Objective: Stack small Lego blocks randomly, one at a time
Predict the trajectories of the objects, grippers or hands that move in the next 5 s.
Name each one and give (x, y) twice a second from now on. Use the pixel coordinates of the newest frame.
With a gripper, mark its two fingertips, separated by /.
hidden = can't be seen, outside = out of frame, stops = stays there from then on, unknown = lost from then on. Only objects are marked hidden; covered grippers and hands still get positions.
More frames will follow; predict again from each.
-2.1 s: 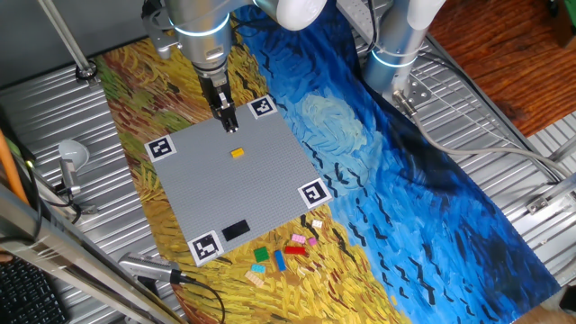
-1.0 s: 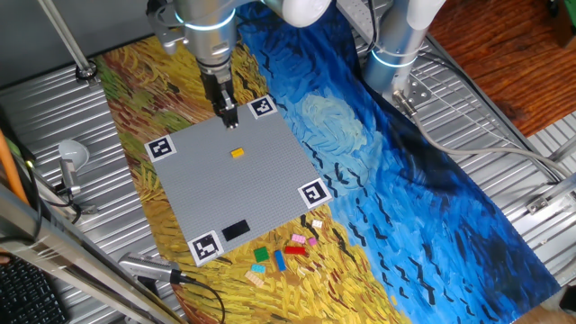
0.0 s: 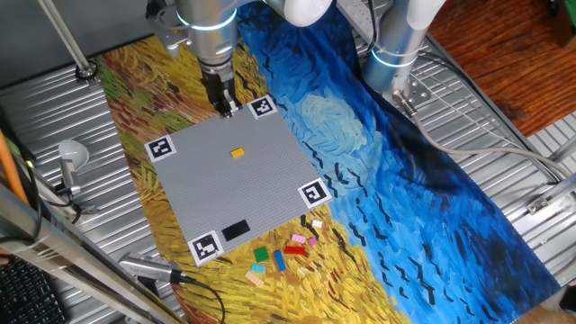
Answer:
black two-finger gripper: (222, 108)/(229, 117) (228, 121)/(236, 128) (233, 135)/(244, 139) (237, 145)/(249, 147) (239, 148)/(251, 149) (265, 186)/(279, 188) (270, 194)/(284, 197) (279, 201)/(293, 206) (290, 209)/(305, 213) (298, 214)/(313, 218) (304, 224)/(321, 227)

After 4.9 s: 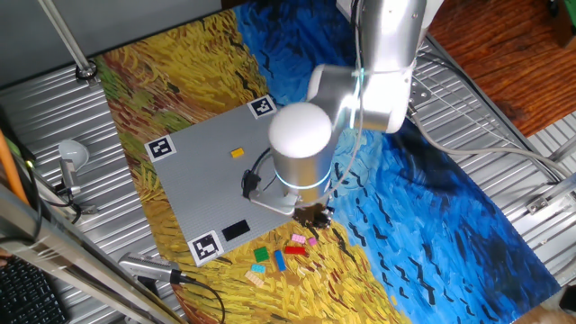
white Lego brick: (317, 224) (317, 224) (317, 224) (317, 224) (317, 224) (317, 224) (317, 224) (316, 224) (315, 222) (303, 213) (299, 209)
black two-finger gripper: (303, 225)/(320, 229) (309, 218)/(325, 222) (309, 218)/(325, 222) (308, 220)/(324, 224) (309, 220)/(324, 225) (309, 221)/(324, 226) (309, 222)/(324, 227) (311, 222)/(320, 226) (311, 221)/(320, 224) (299, 210)/(308, 214) (296, 207)/(304, 210)

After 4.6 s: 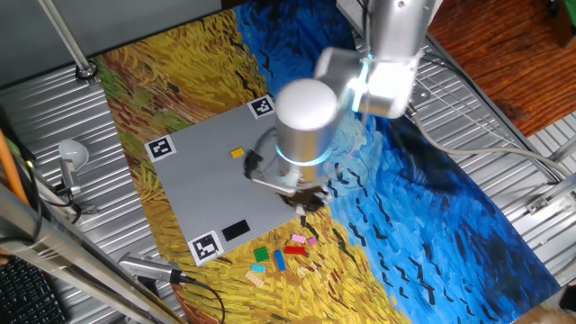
white Lego brick: (301, 211) (299, 209) (296, 202) (287, 177) (283, 164) (269, 151) (260, 142) (261, 142) (256, 139) (251, 137) (251, 137)
black two-finger gripper: (297, 208)/(305, 212) (295, 206)/(304, 210) (292, 200)/(300, 203) (284, 175)/(292, 176) (278, 162)/(287, 163) (265, 149)/(274, 150) (256, 140)/(265, 142) (256, 140)/(265, 141) (251, 137)/(260, 138) (247, 136)/(256, 136) (247, 136)/(255, 137)

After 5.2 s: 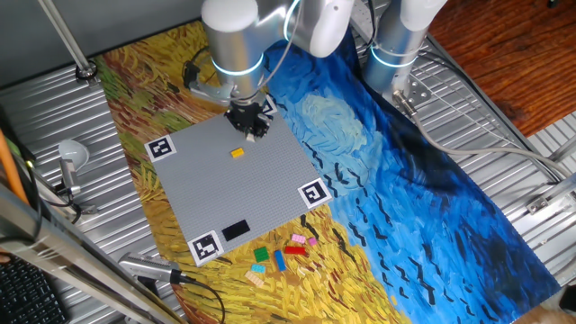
white Lego brick: (250, 138) (243, 136) (235, 135) (227, 140) (226, 141) (226, 142) (227, 141) (229, 140) (230, 140) stops
black two-finger gripper: (247, 136)/(255, 138) (239, 135)/(247, 137) (231, 133)/(239, 136) (222, 138)/(231, 139) (222, 140)/(231, 141) (221, 140)/(230, 142) (222, 140)/(231, 141) (224, 140)/(233, 140) (226, 140)/(235, 139) stops

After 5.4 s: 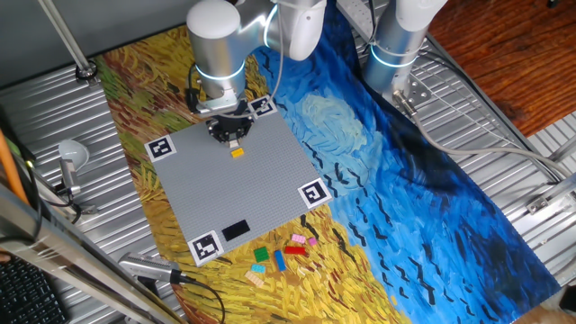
black two-finger gripper: (229, 144)/(238, 141) (229, 144)/(238, 141) (226, 145)/(240, 141) (225, 145)/(241, 140) (225, 145)/(241, 140) (225, 145)/(241, 140) (225, 145)/(241, 140) (224, 141)/(240, 138) (222, 132)/(239, 131) (228, 131)/(235, 131) (230, 134)/(232, 134)

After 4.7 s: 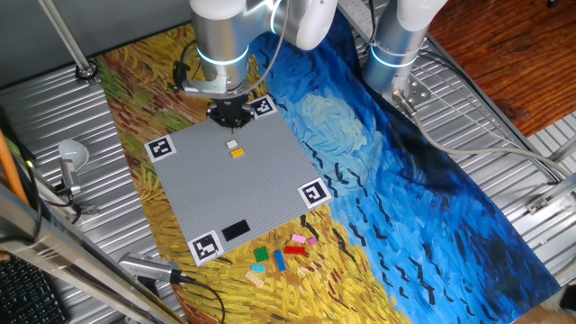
black two-finger gripper: (230, 131)/(233, 131) (229, 136)/(232, 136) (229, 140)/(231, 140) stops

